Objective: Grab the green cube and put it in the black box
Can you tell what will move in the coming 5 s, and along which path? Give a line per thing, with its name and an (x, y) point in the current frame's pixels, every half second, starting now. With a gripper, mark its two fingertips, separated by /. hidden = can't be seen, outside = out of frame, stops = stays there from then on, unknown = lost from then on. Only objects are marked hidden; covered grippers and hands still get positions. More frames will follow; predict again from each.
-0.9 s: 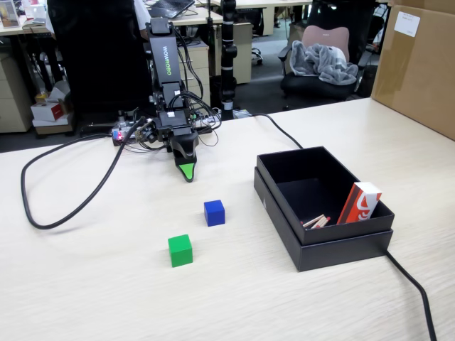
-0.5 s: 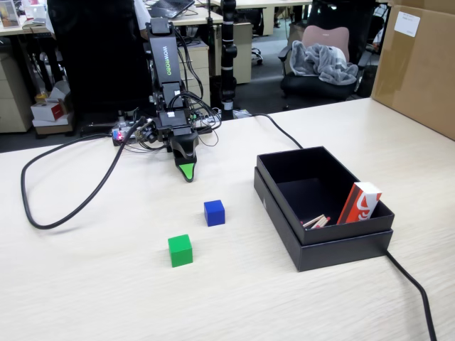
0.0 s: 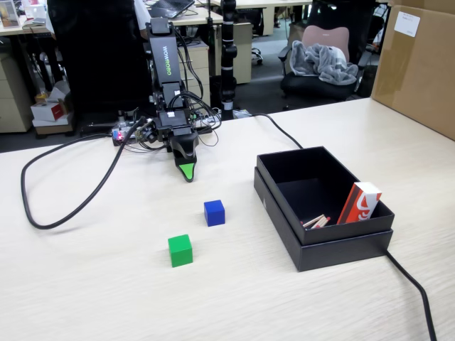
green cube: (181, 251) (181, 251) (181, 251) (181, 251) (181, 251) (181, 251) (181, 251) (181, 251) (181, 245) (184, 215) (218, 166)
black robot gripper: (189, 180)/(190, 158) (189, 180)/(190, 158) (189, 180)/(190, 158) (189, 180)/(190, 158) (189, 181)/(191, 164) (175, 174)/(176, 171) (165, 178)/(165, 189) (172, 226)/(177, 240) (179, 240)/(185, 258) (181, 213)/(187, 228) (212, 171)/(223, 176)

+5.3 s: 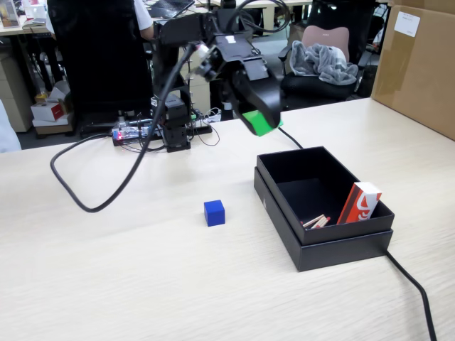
green cube: (265, 119) (274, 147) (284, 175) (290, 192) stops
black robot gripper: (257, 133)/(275, 126) (267, 156)/(286, 150) (277, 178)/(298, 175) (284, 179)/(309, 174) (267, 139)/(288, 119) (218, 119)/(224, 85) (187, 151)/(186, 124) (185, 172)/(183, 154) (186, 177)/(185, 155) stops

